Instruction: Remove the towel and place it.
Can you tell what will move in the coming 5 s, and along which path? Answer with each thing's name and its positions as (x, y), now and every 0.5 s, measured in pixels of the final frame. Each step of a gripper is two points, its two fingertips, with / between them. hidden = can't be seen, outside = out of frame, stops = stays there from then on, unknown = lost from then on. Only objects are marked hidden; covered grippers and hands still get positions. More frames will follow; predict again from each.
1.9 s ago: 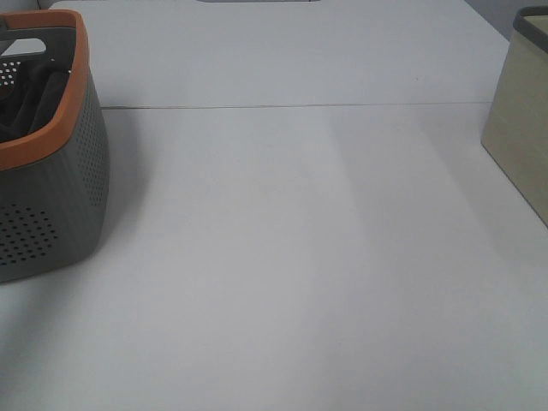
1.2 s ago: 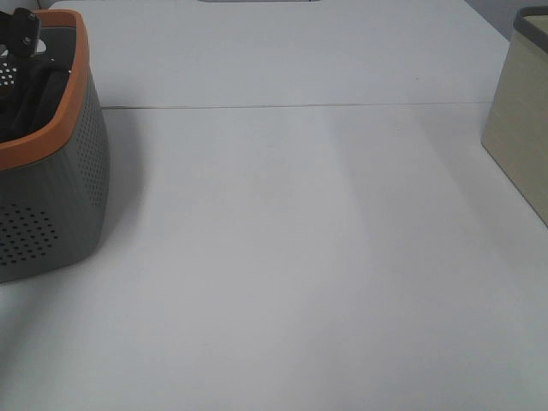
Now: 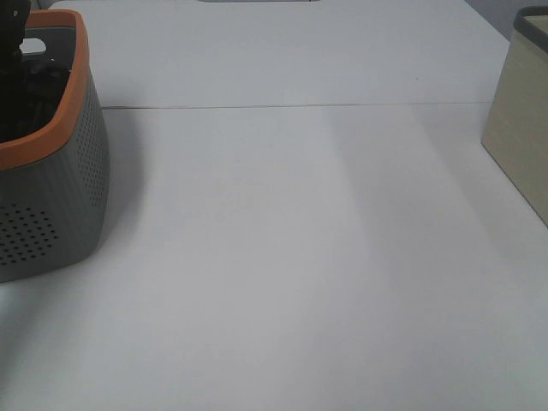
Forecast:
dark grey towel: (24, 103) (24, 103) (24, 104) (24, 101) (24, 95) (24, 78) (24, 62) (29, 36) (78, 28) (164, 41) (250, 53)
left gripper: (0, 137)/(30, 127) (7, 137)/(24, 133) (14, 137)/(21, 135) (11, 113)/(19, 111) (9, 92)/(17, 91) outside outside outside outside outside outside

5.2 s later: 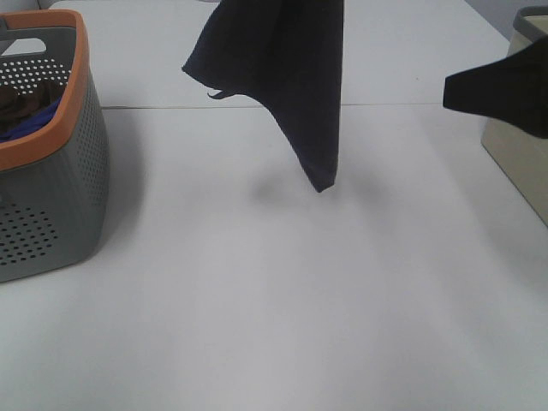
dark grey towel: (284, 58) (292, 59) (300, 60) (302, 60) (310, 62) (306, 60) (304, 60) (298, 65) (300, 74) (317, 81) (315, 70)
right gripper: (444, 104)/(447, 80) (356, 86)/(363, 59) (267, 67)/(278, 39) (278, 73)/(290, 44) (295, 84)/(307, 53) (298, 93)/(313, 67) (296, 110)/(312, 89) (297, 118)/(307, 106) (322, 129)/(327, 122) (381, 110)/(385, 105) (412, 69)/(415, 63)

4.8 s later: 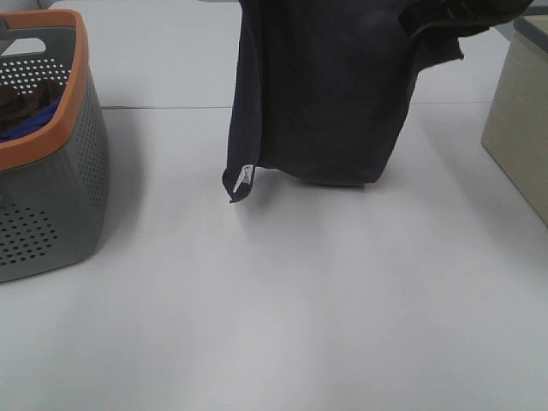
dark grey towel: (319, 84) (310, 48) (300, 33) (303, 32) (322, 42) (322, 86) (334, 127) (336, 151) (333, 171) (330, 190) (326, 198)
left gripper: outside outside outside outside (253, 24)/(260, 22) (255, 82)/(262, 80) (251, 121)/(258, 120) (240, 156)/(247, 155) (227, 193)/(235, 192) (214, 229)/(222, 228) (208, 244)/(215, 243)
right gripper: (412, 69)/(415, 63) outside outside outside outside (414, 98)/(420, 99) (437, 135)/(444, 136) (449, 172)/(460, 171) (456, 205)/(470, 203) (462, 239)/(480, 234) (464, 226)/(493, 220)

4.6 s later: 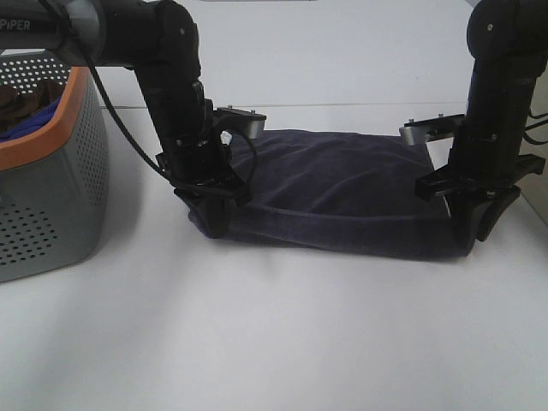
dark grey towel: (330, 194) (325, 199) (320, 204) stops
left gripper: (211, 236)/(219, 235) (207, 245)/(214, 244) (202, 254)/(210, 253) (181, 219)/(227, 241) (190, 125)/(246, 139) outside outside outside outside outside outside
right gripper: (463, 246)/(482, 241) (465, 220)/(495, 214) (466, 195)/(509, 188) (483, 149)/(534, 147) (516, 96)/(546, 95) outside outside outside outside outside outside

